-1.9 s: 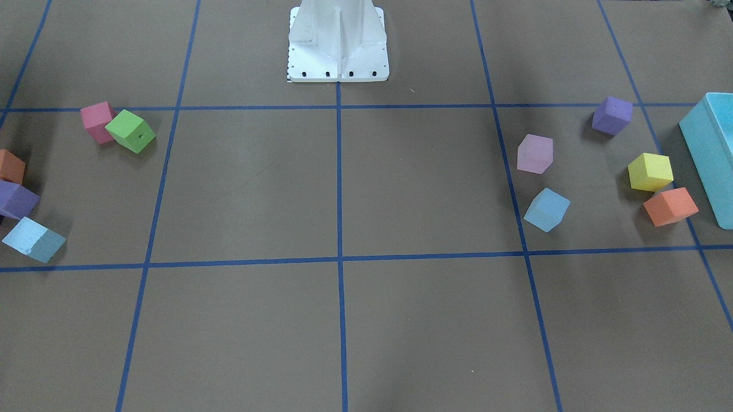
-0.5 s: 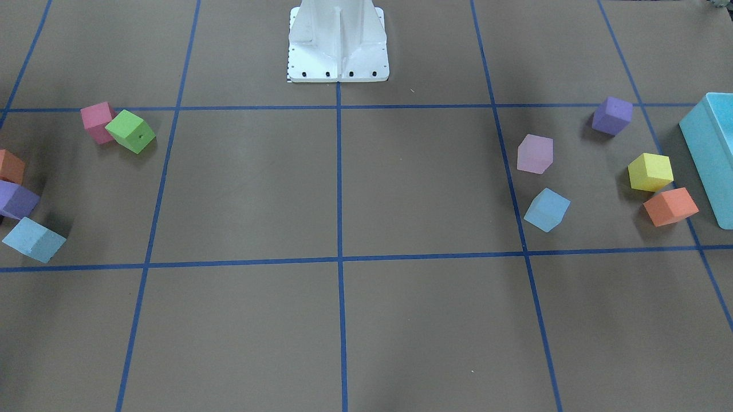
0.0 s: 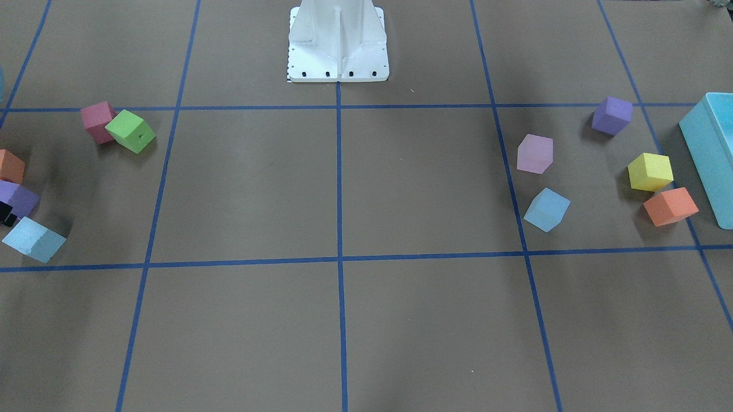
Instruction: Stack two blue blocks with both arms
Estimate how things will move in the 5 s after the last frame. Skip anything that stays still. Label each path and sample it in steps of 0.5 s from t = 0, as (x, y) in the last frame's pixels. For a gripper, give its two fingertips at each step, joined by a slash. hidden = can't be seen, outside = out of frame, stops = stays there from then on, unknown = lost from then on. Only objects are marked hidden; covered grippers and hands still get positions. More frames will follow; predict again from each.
light blue block: (34, 240) (34, 240) (34, 240) (34, 240) (33, 240) (45, 241) (70, 243) (95, 245) (171, 225) (260, 199) (337, 178)
robot's right gripper: (9, 218)/outside (38, 245)/outside (45, 244)/(4, 232) (43, 239)/(2, 227) (48, 237)/(7, 224) (53, 242)/(13, 231) (58, 244)/(31, 237) (99, 246)/(70, 244) (225, 223)/(196, 226) (330, 194)/(303, 191) (350, 183)/(324, 181)

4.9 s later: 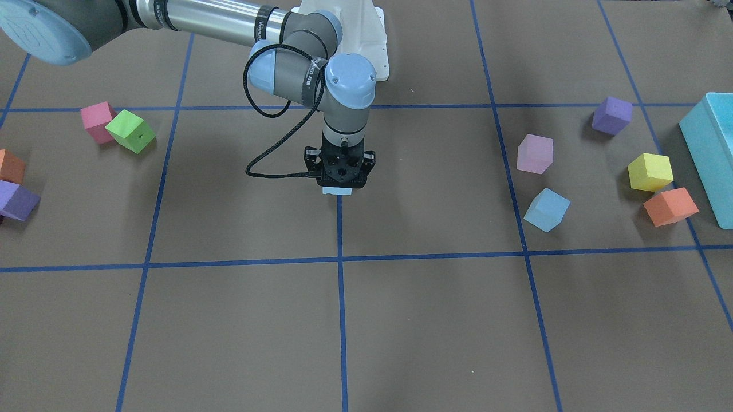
robot's left gripper: outside outside outside outside outside outside outside (703, 192)/(657, 175) (626, 204)/(582, 189) (572, 215)/(533, 198) (568, 218)/(531, 201)
robot's right gripper: (350, 183)/(324, 181) (350, 183)/(324, 182) (352, 188)/(326, 187) (362, 186)/(323, 185) (353, 190)/(308, 190) (251, 200)/(200, 202) (104, 209)/(45, 215) outside outside stops

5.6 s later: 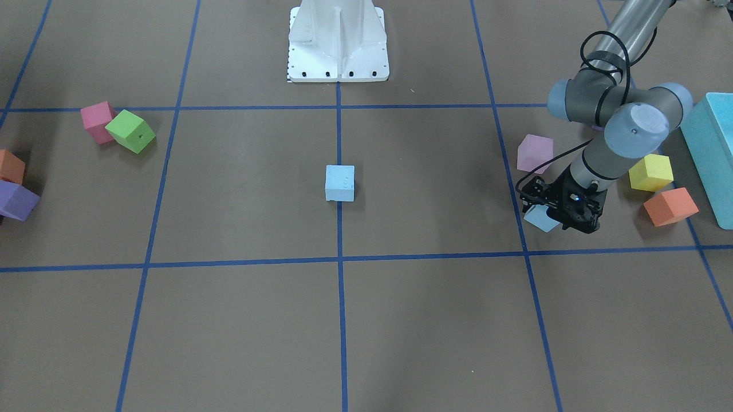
light blue block: (546, 209) (543, 208) (540, 207) (481, 192) (413, 174) (355, 161) (340, 167) stops
robot's left gripper: (563, 227)/(526, 211) (559, 226)/(526, 212) (539, 219)/(516, 208) (481, 214)/(459, 208) (407, 183)/(382, 182) (360, 172)/(336, 173) (353, 179)/(329, 180) (353, 179)/(329, 181) (356, 179)/(327, 180) (360, 171)/(317, 172) (399, 160)/(353, 158)

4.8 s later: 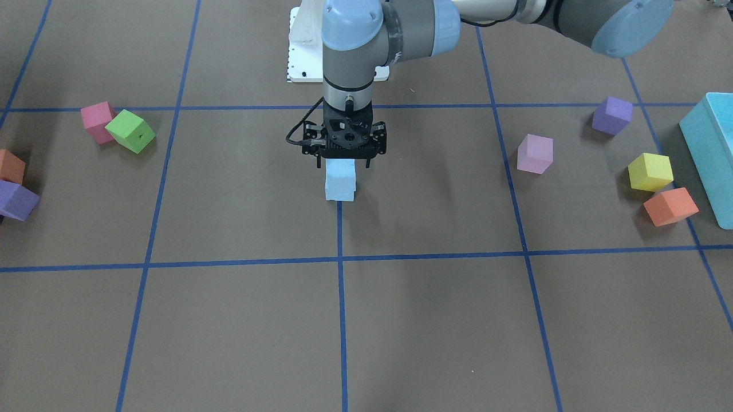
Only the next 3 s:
robot's left gripper: (375, 165)/(330, 164) (468, 163)/(422, 156) (654, 172)/(604, 162) outside outside stops

